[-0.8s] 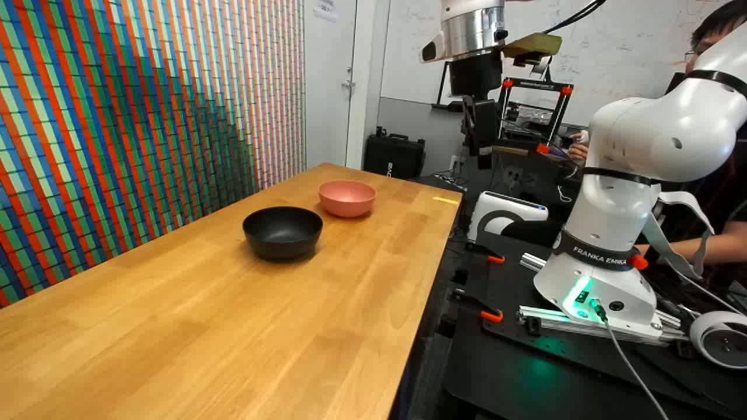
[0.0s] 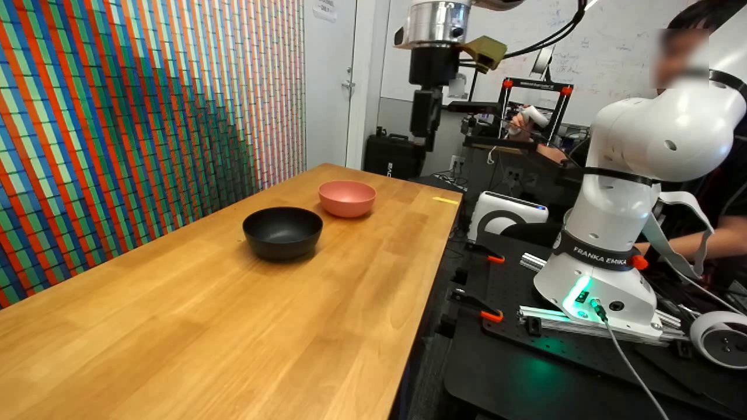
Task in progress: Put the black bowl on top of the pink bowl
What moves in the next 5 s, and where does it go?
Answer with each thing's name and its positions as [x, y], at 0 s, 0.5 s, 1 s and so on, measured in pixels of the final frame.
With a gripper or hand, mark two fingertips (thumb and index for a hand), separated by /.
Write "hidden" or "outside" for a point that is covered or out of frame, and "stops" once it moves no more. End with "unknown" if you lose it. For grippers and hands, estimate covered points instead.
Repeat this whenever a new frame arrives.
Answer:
black bowl: [282, 232] [282, 232] [282, 232] [280, 234] [272, 240] [275, 232] [296, 207] [327, 186] [349, 177] [348, 190] [348, 190]
human hand: [521, 114]/[511, 121] [478, 130]/[469, 137] [460, 141]/[452, 149] [453, 147]/[444, 156] [462, 141]/[454, 149] [472, 129]/[465, 135] [488, 116]/[479, 121] [495, 127]/[486, 134] [499, 134]/[490, 142] [497, 124]/[489, 132] [511, 95]/[506, 108]
gripper: [427, 151]/[420, 160] [351, 167]/[325, 172] [299, 213]/[265, 226] [259, 247]/[222, 262] [240, 256]/[225, 262] [239, 253]/[236, 254] [273, 201]/[270, 202] [319, 160]/[316, 161] [326, 181]/[324, 182] [333, 181]/[322, 185] [333, 165]/[307, 173]

